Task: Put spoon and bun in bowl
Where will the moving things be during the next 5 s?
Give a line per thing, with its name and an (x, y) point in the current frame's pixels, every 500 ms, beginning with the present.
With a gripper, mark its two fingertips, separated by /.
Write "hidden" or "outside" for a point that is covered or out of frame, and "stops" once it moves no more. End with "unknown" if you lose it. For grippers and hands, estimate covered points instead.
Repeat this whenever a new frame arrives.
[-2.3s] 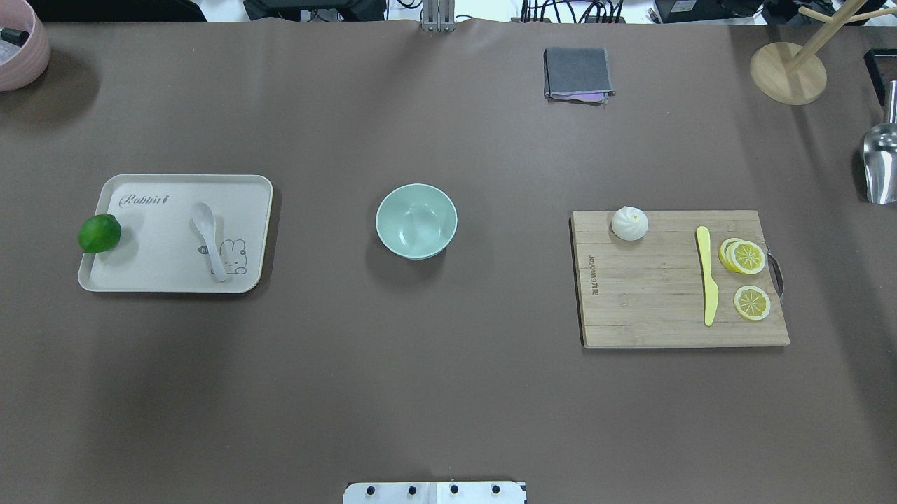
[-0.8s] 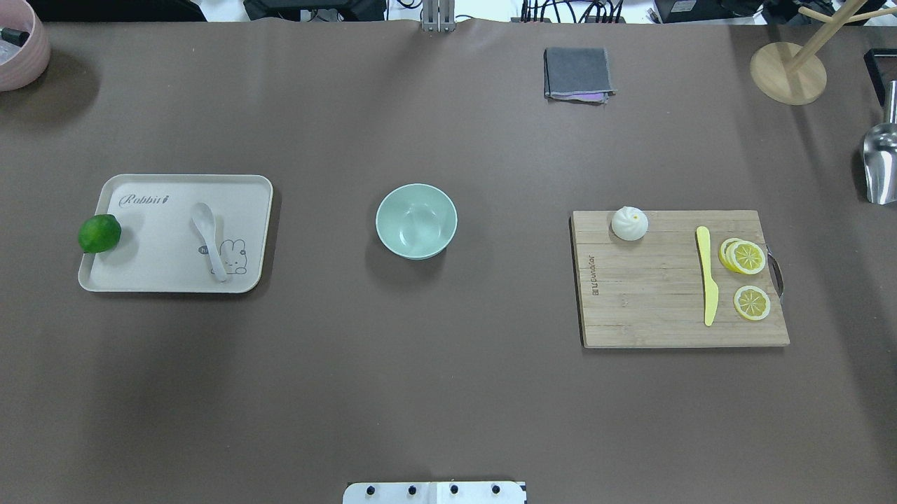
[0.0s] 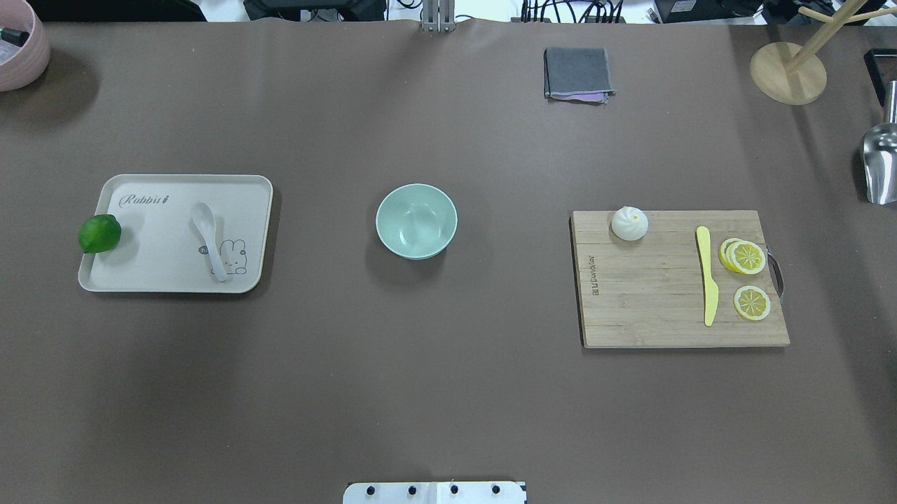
white ceramic spoon: (209, 239) (209, 239) (209, 239) (209, 239) (209, 239) (209, 239) (209, 239) (209, 239) (212, 227) (216, 213) (254, 212)
robot's left gripper: outside outside outside/(49, 109) (81, 141)/(135, 131) (141, 169)/(195, 154) (182, 218)/(236, 206) (191, 243)/(244, 234) (189, 248)/(241, 241) (202, 246)/(228, 243) (211, 230)/(221, 229) (262, 202)/(272, 200)
robot's right gripper: outside outside outside outside outside outside outside outside outside outside (879, 182)/outside

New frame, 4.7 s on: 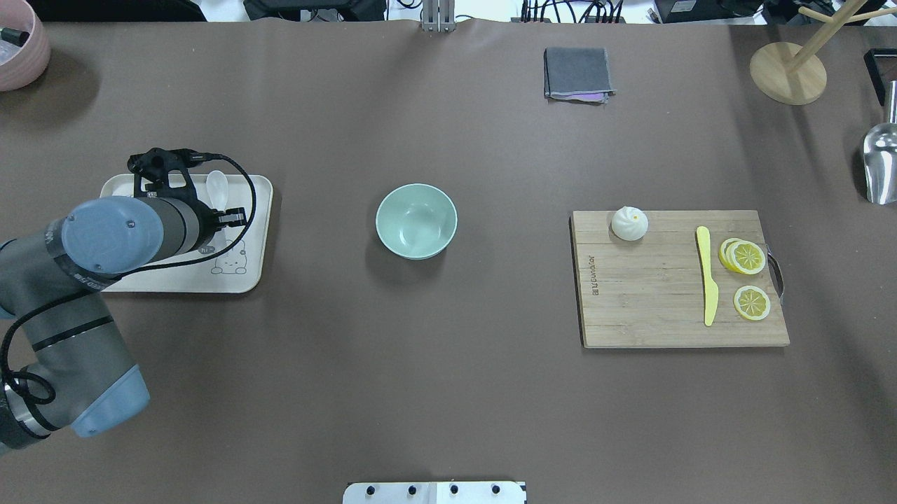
white ceramic spoon: (217, 209) (274, 214) (332, 220) (366, 224) (373, 226) (379, 228) (381, 228) (398, 223) (406, 229) (412, 237) (415, 239)
white steamed bun: (629, 223) (629, 223) (629, 223) (629, 223) (629, 223) (629, 223) (629, 221) (624, 195) (601, 182) (576, 171) (513, 175)
robot's left gripper: (220, 220)/(230, 218) (290, 199)/(300, 198) (343, 222)/(354, 221) (370, 232)/(380, 232) (376, 235)/(386, 235) (376, 235)/(387, 235) (378, 235)/(388, 234) (395, 231)/(405, 230) (408, 229)/(418, 229) (388, 228)/(431, 227) (290, 179)/(347, 192)
robot's right gripper: outside (849, 180)/outside (723, 190)/(782, 197) (625, 206)/(681, 214) (606, 204)/(657, 210) (612, 211)/(655, 216) (625, 211)/(636, 213) (622, 184)/(630, 185) (616, 174)/(622, 174) (594, 161)/(599, 162) (514, 164)/(519, 165)

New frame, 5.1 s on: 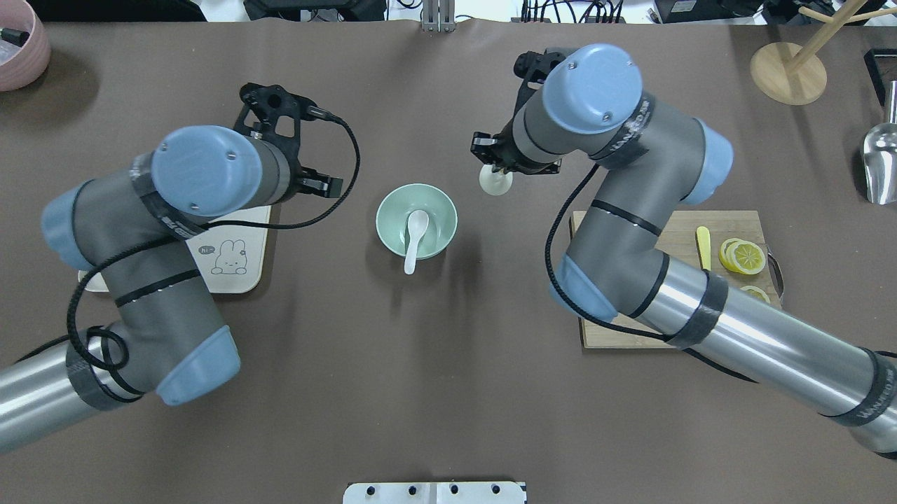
white steamed bun: (496, 178) (433, 190) (416, 213) stops
robot's left gripper: (268, 165)/(324, 180) (204, 114)/(262, 128) (199, 110)/(255, 129) (193, 116)/(248, 136) (134, 110)/(192, 129) outside/(27, 122) outside outside outside outside outside
robot's right gripper: (496, 166)/(501, 168) (431, 176)/(436, 178) (406, 179)/(424, 183) (448, 172)/(504, 174) (622, 170)/(678, 160) (821, 162)/(882, 151) outside outside outside outside outside

